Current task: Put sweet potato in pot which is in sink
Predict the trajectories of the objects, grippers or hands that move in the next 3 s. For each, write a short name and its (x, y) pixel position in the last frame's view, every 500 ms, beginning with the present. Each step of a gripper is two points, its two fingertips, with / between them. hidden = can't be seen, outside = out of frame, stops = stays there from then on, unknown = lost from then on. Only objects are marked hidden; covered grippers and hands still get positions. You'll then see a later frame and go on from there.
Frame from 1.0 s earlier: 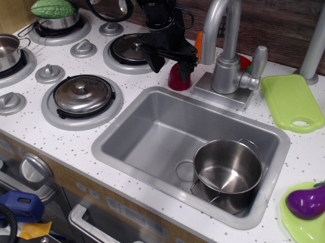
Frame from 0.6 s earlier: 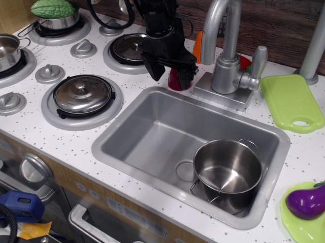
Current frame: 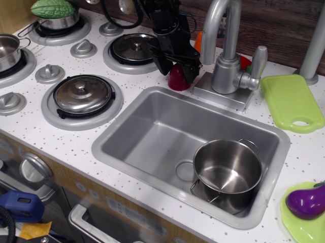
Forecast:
dark red toy sweet potato: (179, 77) (178, 77) (161, 70) (162, 88) (163, 106) (202, 118) (234, 125)
black robot gripper: (165, 75)/(190, 83) (164, 77)/(185, 85) (148, 70)/(170, 78) (147, 90)/(173, 96) (146, 109)/(177, 114) (184, 123)/(220, 124) (214, 131)/(254, 130)

